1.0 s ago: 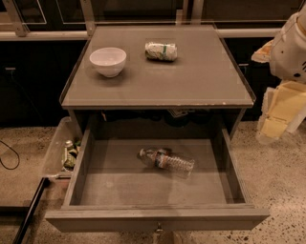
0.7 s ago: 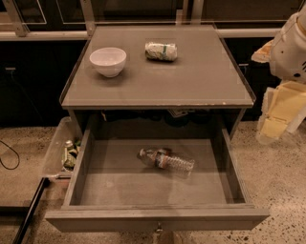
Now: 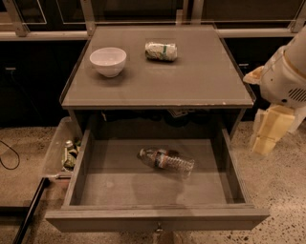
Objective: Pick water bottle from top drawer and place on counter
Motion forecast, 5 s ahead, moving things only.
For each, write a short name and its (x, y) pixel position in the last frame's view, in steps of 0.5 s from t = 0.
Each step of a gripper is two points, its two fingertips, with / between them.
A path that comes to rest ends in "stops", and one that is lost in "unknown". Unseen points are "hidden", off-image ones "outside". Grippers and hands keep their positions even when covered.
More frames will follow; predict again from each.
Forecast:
clear plastic water bottle: (168, 161) (168, 161) (168, 161) (168, 161) (168, 161) (168, 161) (168, 161) (168, 160) (167, 160) (171, 164) (174, 157)
robot gripper with yellow fingers: (256, 156)/(243, 80) (242, 170)/(232, 100) (230, 176)/(224, 110) (213, 182)/(213, 122) (191, 188)/(195, 134) (179, 191)/(187, 141) (176, 193)/(188, 145) (174, 184)/(185, 150) (175, 177)/(183, 154) (181, 181)/(188, 159) (187, 174)/(193, 150)

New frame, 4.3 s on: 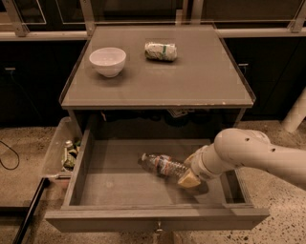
clear plastic water bottle: (170, 167) (173, 159) (177, 151) (184, 135) (198, 99) (197, 96) (195, 86) (197, 75) (198, 63) (193, 68) (191, 70)
robot gripper with yellow fingers: (179, 183)/(186, 162) (185, 177)/(191, 153) (191, 170)/(196, 144) (199, 153)/(205, 127) (211, 118)/(219, 95) (210, 114)/(218, 92) (209, 104)/(216, 81) (210, 93)/(217, 71) (210, 81)/(218, 61) (204, 84)/(212, 64) (202, 85)/(210, 65)

